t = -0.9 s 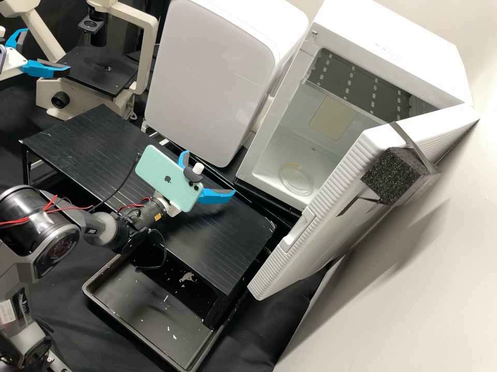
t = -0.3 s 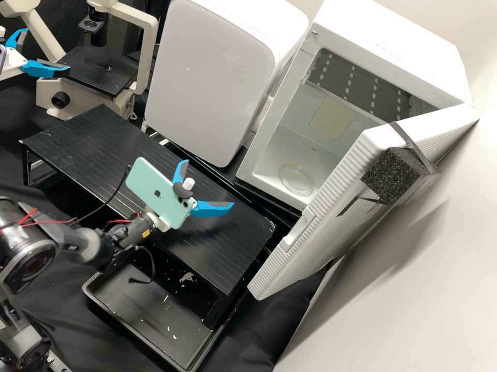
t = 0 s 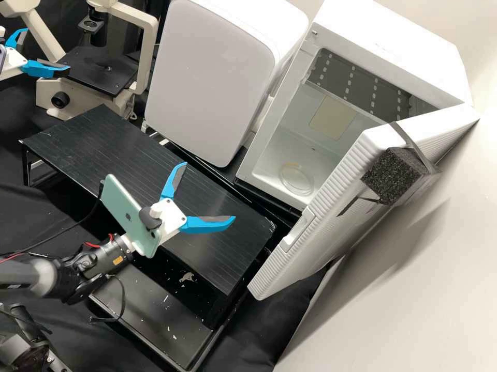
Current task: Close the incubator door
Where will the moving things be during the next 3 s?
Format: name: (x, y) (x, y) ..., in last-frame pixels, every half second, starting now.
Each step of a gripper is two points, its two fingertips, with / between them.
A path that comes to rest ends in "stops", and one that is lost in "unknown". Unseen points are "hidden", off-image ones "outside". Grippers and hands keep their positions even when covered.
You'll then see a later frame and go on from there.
white incubator door: (358, 198) (358, 198) (358, 198) (358, 198) (356, 193) (346, 169) (339, 153)
robot's right gripper: (232, 234)/(188, 175) (233, 305)/(212, 222) (258, 330)/(244, 247) (267, 329)/(253, 248) (268, 315)/(250, 236) (250, 267)/(216, 197) (232, 235)/(188, 173)

